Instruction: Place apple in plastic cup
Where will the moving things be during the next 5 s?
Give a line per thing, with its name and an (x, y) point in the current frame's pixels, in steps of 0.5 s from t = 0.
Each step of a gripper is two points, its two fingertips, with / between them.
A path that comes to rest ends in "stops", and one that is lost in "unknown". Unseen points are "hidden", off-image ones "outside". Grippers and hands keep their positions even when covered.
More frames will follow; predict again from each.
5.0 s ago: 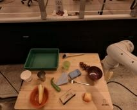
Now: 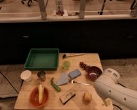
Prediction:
red-yellow apple: (87, 97) (88, 98) (88, 98) (88, 99) (88, 99) (89, 100) (89, 100) (89, 101) (90, 101) (90, 102) (90, 103)
robot's right gripper: (107, 105)/(94, 88) (105, 105)/(92, 89) (104, 105)/(90, 90) (103, 105)/(89, 91) (102, 105)/(88, 91) (102, 105)/(87, 92) (102, 104)/(87, 93) (102, 105)/(87, 94) (103, 106)/(87, 96) (103, 107)/(87, 97) (103, 107)/(88, 98)

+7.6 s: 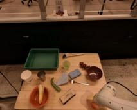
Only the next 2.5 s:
red-yellow apple: (96, 105) (96, 105) (94, 104) (94, 104) (94, 100) (94, 97)
robot's right gripper: (104, 109)/(89, 100) (105, 109)/(89, 100) (100, 107)/(91, 102) (96, 104)/(95, 104) (95, 100)/(94, 100) (96, 96)/(95, 96)

